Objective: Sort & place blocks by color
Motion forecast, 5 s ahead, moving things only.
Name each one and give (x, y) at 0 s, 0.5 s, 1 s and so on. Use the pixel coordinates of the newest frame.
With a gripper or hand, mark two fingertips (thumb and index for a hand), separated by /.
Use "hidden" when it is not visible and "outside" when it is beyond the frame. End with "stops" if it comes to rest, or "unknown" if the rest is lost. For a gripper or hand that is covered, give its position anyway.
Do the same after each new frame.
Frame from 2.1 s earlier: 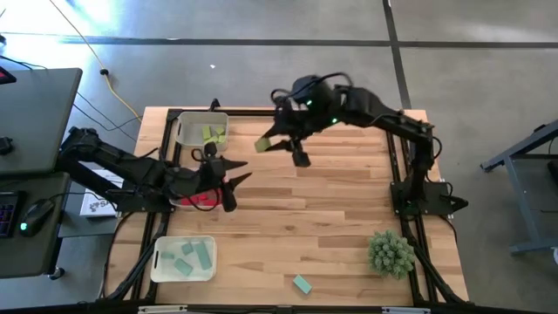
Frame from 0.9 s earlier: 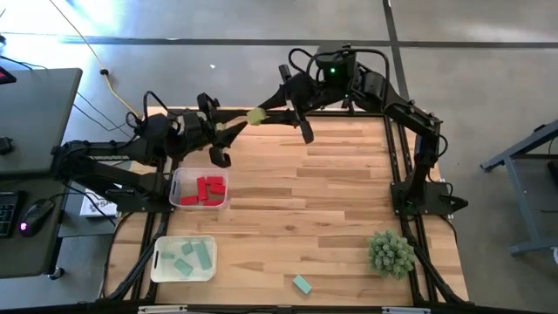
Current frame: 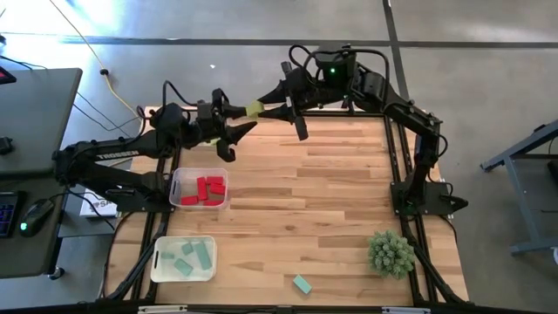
lime green block: (255, 109) (253, 113) (252, 112) (254, 112) (255, 112) (250, 111) (235, 111) (221, 117) hidden hidden (197, 136)
robot's left gripper: (256, 110)/(257, 122) (255, 110)/(256, 125) (255, 110)/(256, 123) (255, 112)/(256, 120) (257, 113)/(259, 121) (255, 107)/(257, 114) (233, 109)/(237, 114) (216, 120)/(220, 125) (215, 131)/(219, 135) (212, 128)/(218, 135) (212, 126)/(218, 133)
robot's right gripper: (258, 114)/(257, 107) (255, 116)/(255, 109) (254, 119)/(254, 112) (255, 120)/(254, 113) (255, 121)/(254, 108) (255, 116)/(256, 102) (257, 118)/(258, 104) (258, 120)/(260, 107) (262, 128)/(265, 116) (263, 139)/(265, 126) (267, 150)/(271, 139)

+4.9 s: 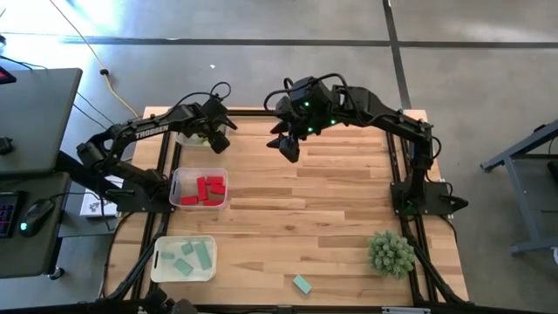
robot's left gripper: (211, 128)/(217, 135) (227, 118)/(233, 125) (237, 135)/(241, 141) (234, 156)/(237, 163) (226, 178)/(227, 187) (225, 186)/(224, 195) (225, 185)/(225, 194) (225, 185)/(225, 194) (225, 184)/(225, 194) (226, 181)/(226, 190) (227, 159)/(231, 167)
robot's right gripper: (267, 146)/(271, 134) (268, 171)/(274, 159) (273, 210)/(278, 198) (282, 241)/(288, 229) (290, 267)/(298, 255) (301, 287)/(308, 274) (302, 293)/(309, 281) (303, 293)/(309, 283) (303, 286)/(306, 281) (291, 257)/(292, 251) (280, 225)/(281, 219)

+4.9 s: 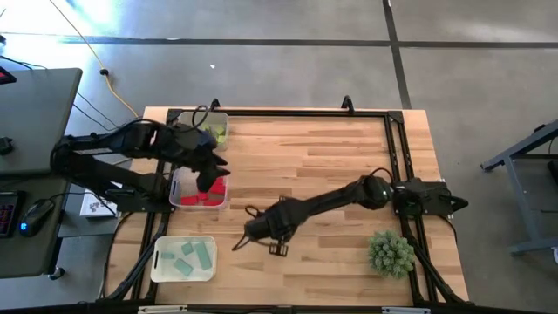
robot's left gripper: (227, 165)/(230, 173) (223, 134)/(228, 140) (232, 125)/(237, 129) (240, 129)/(245, 133) (246, 133)/(251, 136) stops
robot's right gripper: (282, 232)/(283, 227) (274, 195)/(275, 190) (265, 168)/(267, 163) (262, 152)/(264, 147) (257, 142)/(258, 136) (253, 138)/(255, 132) stops

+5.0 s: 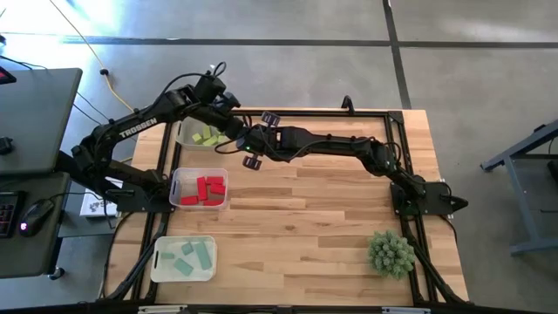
teal block: hidden (227, 157) (205, 183) (177, 217) (176, 239) (180, 253) (180, 258) stops
robot's left gripper: (247, 134)/(248, 135) (232, 143)/(233, 144) (202, 177)/(203, 179) (175, 212)/(175, 214) (173, 234)/(174, 236) (177, 244)/(178, 250) (185, 242)/(184, 248) (201, 206)/(198, 213) (192, 180)/(189, 188) (200, 173)/(198, 181) (207, 183)/(205, 191)
robot's right gripper: (251, 134)/(253, 129) (251, 140)/(257, 127) (259, 119)/(267, 107) (261, 115)/(269, 103) (262, 112)/(270, 100) (262, 112)/(270, 100) (265, 114)/(272, 102) (263, 117)/(271, 105) (258, 113)/(267, 102) stops

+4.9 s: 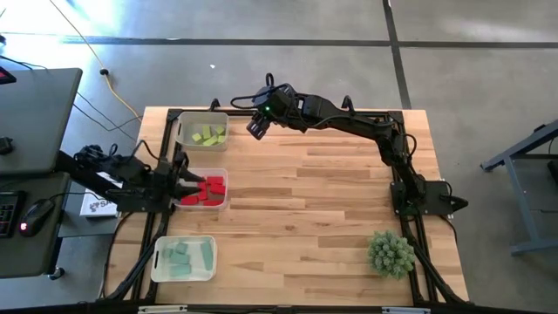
robot's left gripper: (206, 181)/(204, 189) (216, 181)/(215, 187) (219, 174)/(219, 180) stops
robot's right gripper: (255, 113)/(264, 102) (250, 123)/(258, 113) (255, 126)/(262, 114) (293, 126)/(299, 114) (321, 142)/(327, 131) (342, 152)/(346, 142) (347, 169)/(349, 159) (345, 175)/(346, 166) (344, 185)/(344, 175) stops

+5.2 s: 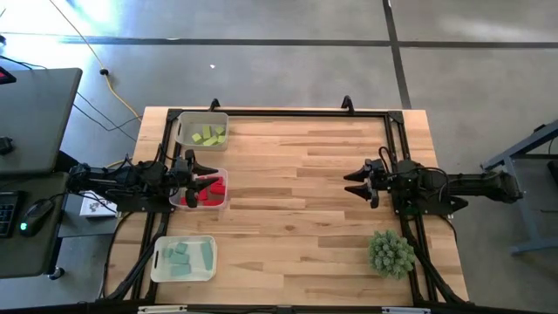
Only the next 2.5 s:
human hand: outside outside outside (5, 220)/(19, 209) (17, 222)/(37, 206) (17, 222)/(37, 206)

